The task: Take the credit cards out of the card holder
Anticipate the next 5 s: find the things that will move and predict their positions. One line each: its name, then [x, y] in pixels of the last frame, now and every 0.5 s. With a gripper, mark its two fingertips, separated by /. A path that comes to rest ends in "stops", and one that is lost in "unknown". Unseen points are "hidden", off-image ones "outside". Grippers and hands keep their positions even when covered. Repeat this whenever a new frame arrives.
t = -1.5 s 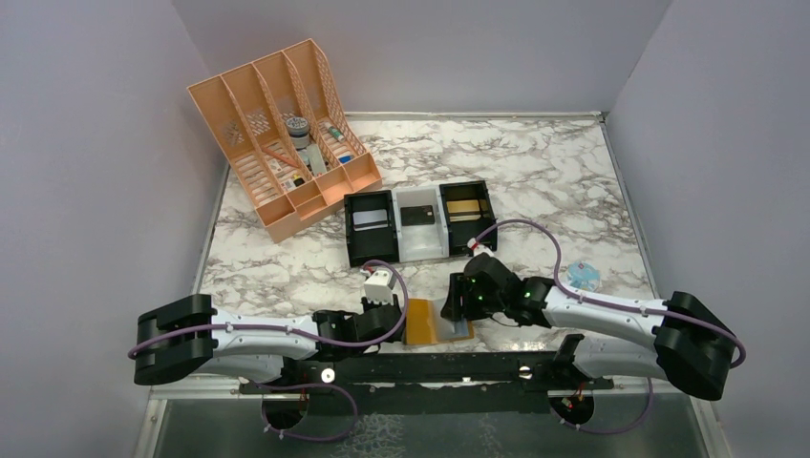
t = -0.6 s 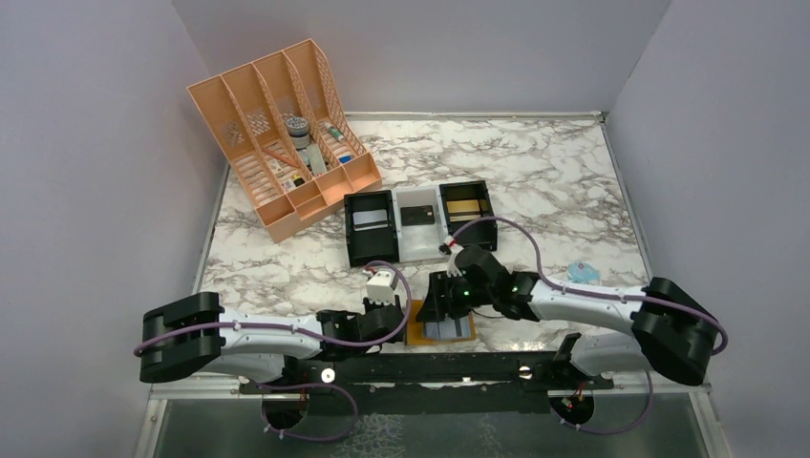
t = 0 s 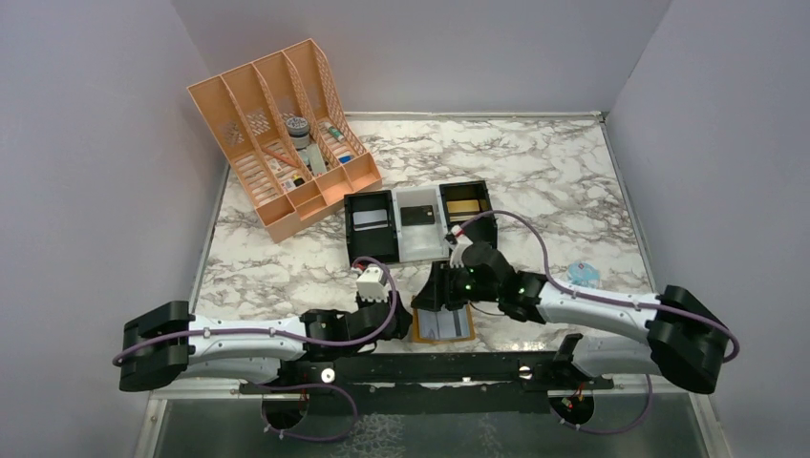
robot's left gripper: [396, 316]/[411, 317] [399, 309]/[418, 310] [424, 314]/[430, 315] [426, 320]/[428, 321] [417, 325]/[418, 325] stops
robot's right gripper: [413, 303]/[424, 302] [428, 314]/[430, 314] [431, 311]/[434, 311] [437, 308]/[440, 307] [434, 318]/[437, 317] [431, 319]/[436, 319] [435, 314]/[440, 314] [430, 316]/[434, 316] [435, 318]/[435, 318] [445, 314]/[445, 314] [452, 313]/[452, 313]

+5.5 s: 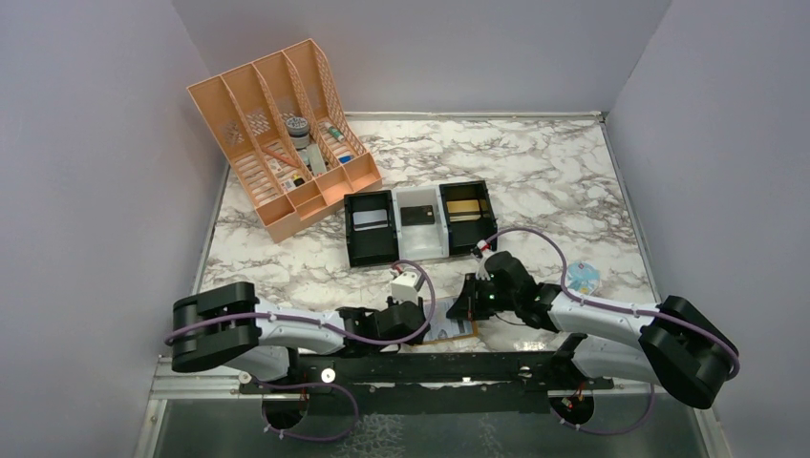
grey credit card: [443, 315] [443, 315] [443, 315] [445, 313] [455, 296] [440, 259] [409, 238] [391, 225] hidden hidden hidden
robot's left gripper: [427, 325]/[430, 326] [431, 324]/[431, 324] [430, 324]/[430, 324] [428, 324]/[428, 324] [414, 319]/[423, 321] [381, 245]/[410, 243] [336, 257]/[370, 249] [300, 264]/[332, 247] [288, 265]/[318, 245] stops
robot's right gripper: [449, 314]/[449, 314] [444, 316]/[447, 316] [442, 319]/[443, 319] [446, 312]/[446, 312] [458, 298]/[458, 298] [443, 259]/[443, 259] [415, 231]/[415, 231] [383, 224]/[383, 224] [367, 217]/[367, 217] [371, 210]/[371, 210] [367, 210]/[367, 209]

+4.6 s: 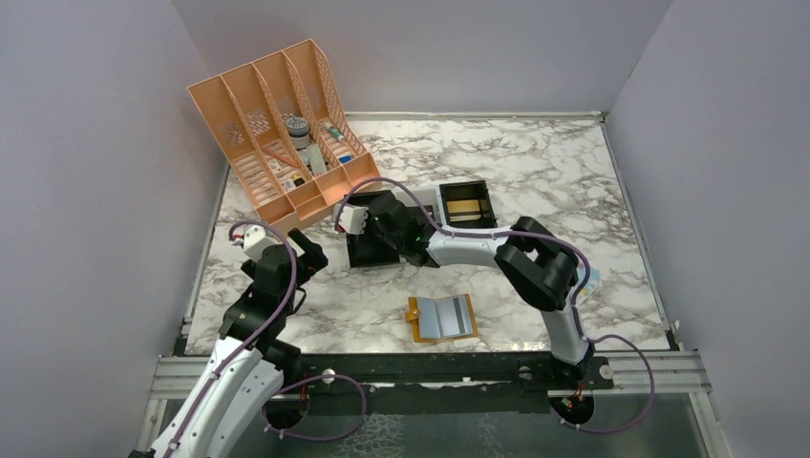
robot's left gripper: [288, 266]/[317, 246] [282, 267]/[311, 245] [277, 269]/[304, 245] [277, 269]/[304, 246] [277, 270]/[305, 247] [295, 266]/[324, 247] [351, 266]/[377, 260] [394, 304]/[423, 310] [411, 312]/[423, 314] [417, 315]/[419, 316] [418, 316]/[420, 316]
robot's right gripper: [371, 210]/[371, 210] [367, 210]/[367, 210] [365, 218]/[366, 207] [366, 225]/[366, 207] [361, 224]/[363, 205] [371, 214]/[382, 195] [423, 248]/[442, 242] [448, 287]/[466, 287] [451, 301]/[466, 301] [455, 310]/[466, 310] [456, 315]/[467, 314]

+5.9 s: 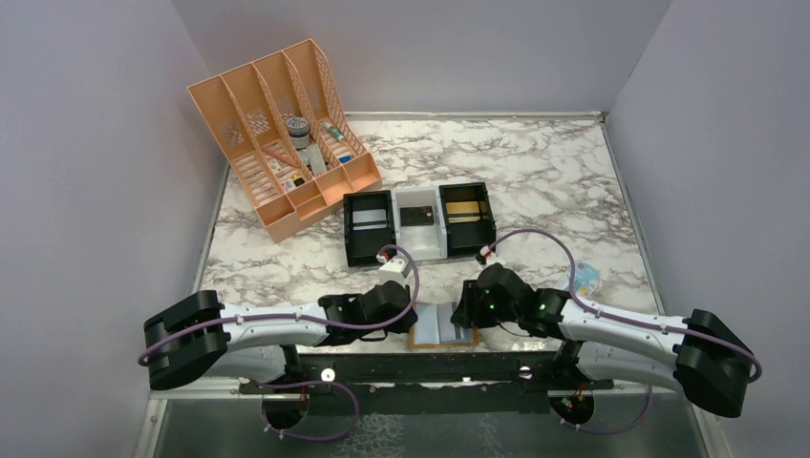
robot's left gripper: [416, 317]/[417, 317] [416, 317]/[417, 317] [416, 317]/[417, 317] [415, 317]/[417, 318] [415, 318]/[416, 318] [415, 318]/[416, 319] [415, 318]/[416, 319] [415, 318]/[416, 318] [409, 311]/[412, 312] [393, 312]/[403, 313] [391, 305]/[401, 306]
robot's right gripper: [453, 319]/[463, 319] [455, 316]/[469, 316] [453, 321]/[466, 320] [454, 320]/[468, 319] [450, 322]/[464, 321] [449, 322]/[462, 321] [453, 320]/[455, 320] [439, 318]/[442, 317] [428, 307]/[435, 306] [441, 314]/[451, 312] [440, 310]/[452, 308]

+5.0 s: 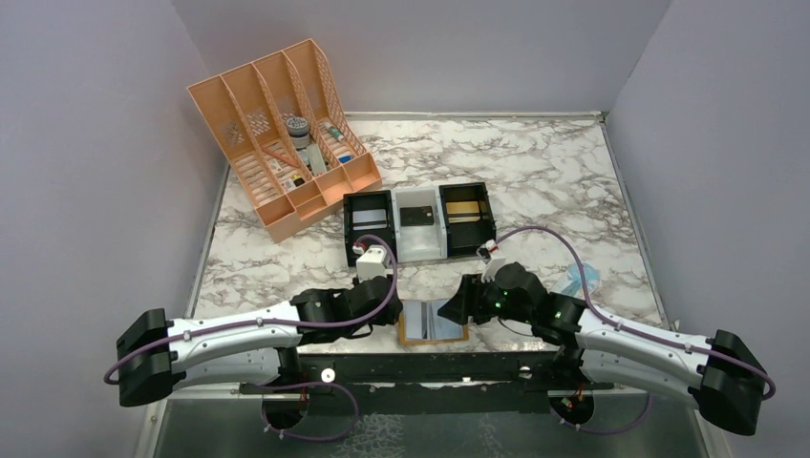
robot's left gripper: [391, 305]/[401, 306] [385, 298]/[396, 299] [396, 297]/[407, 298] [408, 313]/[420, 315] [408, 320]/[416, 321] [412, 323]/[416, 324] [409, 323]/[414, 323] [412, 323]/[415, 323] [408, 323]/[413, 323] [405, 322]/[413, 323] [401, 323]/[410, 324]
robot's right gripper: [440, 310]/[452, 308] [427, 302]/[448, 296] [430, 310]/[440, 309] [424, 321]/[429, 321] [425, 318]/[429, 318] [425, 319]/[430, 319] [425, 318]/[428, 318] [427, 321]/[427, 321] [432, 319]/[432, 320] [423, 320]/[427, 321] [424, 318]/[429, 318]

